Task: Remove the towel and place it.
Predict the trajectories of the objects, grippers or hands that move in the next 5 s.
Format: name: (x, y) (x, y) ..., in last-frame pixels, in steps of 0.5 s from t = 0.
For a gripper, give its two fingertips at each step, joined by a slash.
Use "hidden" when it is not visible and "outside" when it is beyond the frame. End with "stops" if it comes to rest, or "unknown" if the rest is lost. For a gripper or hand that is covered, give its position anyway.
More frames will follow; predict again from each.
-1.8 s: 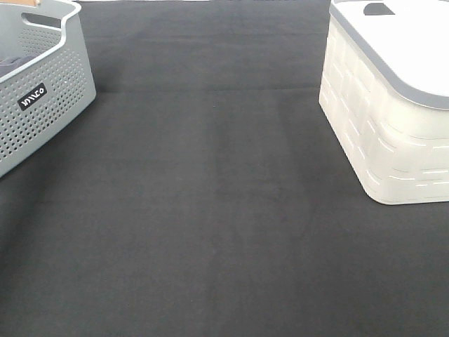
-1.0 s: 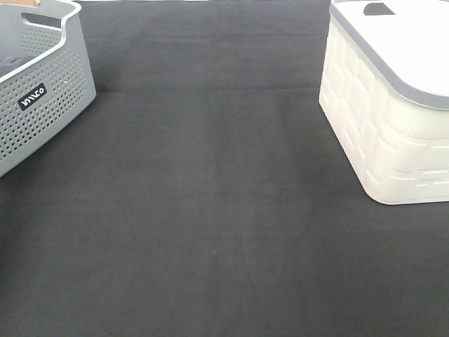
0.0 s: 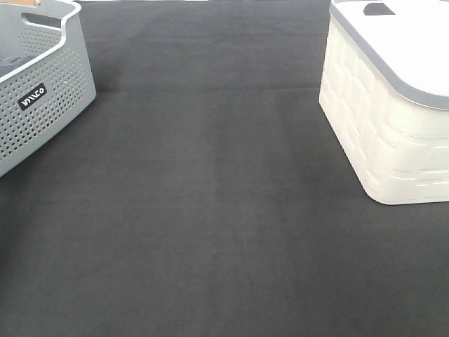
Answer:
grey-purple towel: (10, 67) (10, 67) (10, 67) (10, 67) (7, 66) (12, 42) (35, 13) (66, 21) (93, 47) (101, 69) (127, 79)
right gripper: outside outside outside outside outside outside outside outside outside (442, 132)/(443, 125) (403, 117)/(405, 110)

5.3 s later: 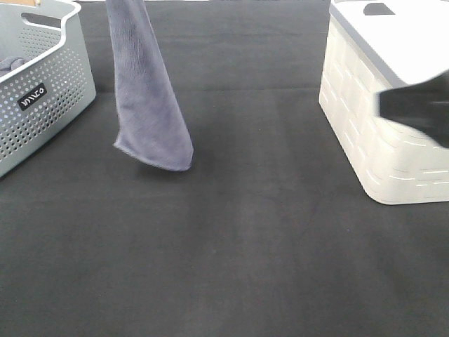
grey-purple towel: (146, 84) (152, 79) (158, 74) (159, 68) (150, 60) (162, 54) (170, 54) (179, 55) (178, 54) (174, 53) (130, 53)
right gripper: (377, 107)/(380, 100) (275, 105)/(284, 90) (172, 103)/(189, 79) (88, 104)/(111, 75) (65, 111)/(91, 86) (35, 111)/(61, 85) (60, 130)/(102, 98) (102, 144)/(196, 97) (123, 106)/(199, 81) (137, 75)/(195, 68) (62, 144)/(88, 98)

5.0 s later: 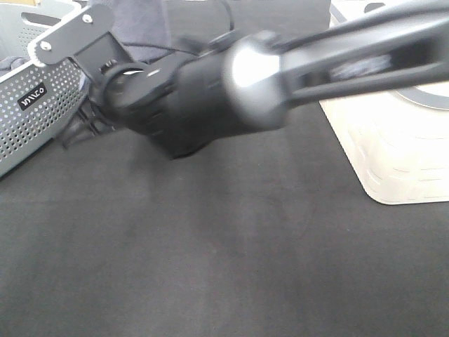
grey-purple towel: (130, 53) (142, 68) (166, 72) (197, 63) (206, 50) (197, 35) (201, 60) (202, 113) (198, 144) (197, 157) (197, 166)
left gripper: outside outside outside outside outside outside outside (101, 123)/(94, 112) (94, 177)/(86, 163) (89, 202)/(80, 189) (85, 205)/(70, 190)
right gripper: (62, 144)/(88, 98) (166, 88)/(163, 75) (236, 62)/(230, 51) outside outside outside outside (289, 117)/(286, 109) (288, 177)/(286, 169) (288, 201)/(286, 193) (291, 207)/(290, 198)

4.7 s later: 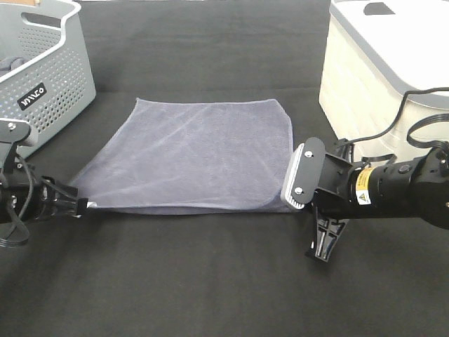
grey-purple towel: (196, 159) (197, 169) stops
left gripper: (87, 206)/(78, 194) (83, 201)/(66, 185) (68, 136)/(41, 123) (53, 22)/(41, 11) outside outside outside outside outside outside outside
right gripper: (288, 204)/(286, 197) (294, 205)/(293, 194) (308, 158)/(324, 125) (361, 105)/(353, 44) outside outside outside outside outside outside outside

